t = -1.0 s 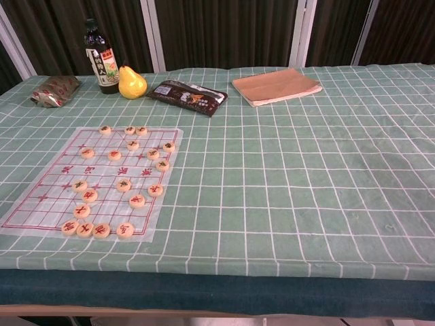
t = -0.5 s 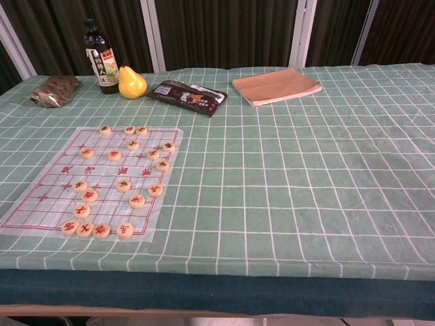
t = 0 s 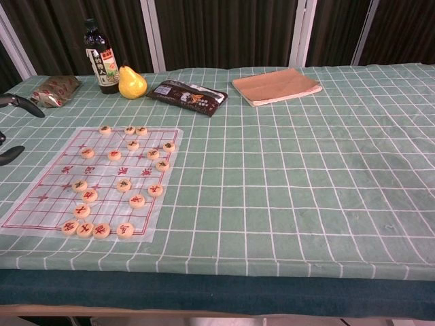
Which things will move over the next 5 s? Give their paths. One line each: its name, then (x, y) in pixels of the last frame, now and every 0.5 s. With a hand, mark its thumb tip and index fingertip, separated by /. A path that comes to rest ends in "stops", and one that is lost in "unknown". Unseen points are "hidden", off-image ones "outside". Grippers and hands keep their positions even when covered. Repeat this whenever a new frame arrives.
round wooden xiangqi piece with red character: (87, 153) (87, 153) (87, 153) (87, 153) (88, 154) (90, 151) (98, 152) (95, 162) (88, 167) (90, 170) (92, 171)
five-fingered robot hand: (24, 147)/(44, 116) (63, 143)/(73, 124) (78, 152)/(85, 138) (86, 158)/(91, 147) (86, 160)/(90, 149) (88, 157)/(92, 146) (97, 158)/(100, 147) (93, 168)/(97, 156) (85, 173)/(91, 161) (86, 170)/(94, 157) (88, 164)/(97, 150)

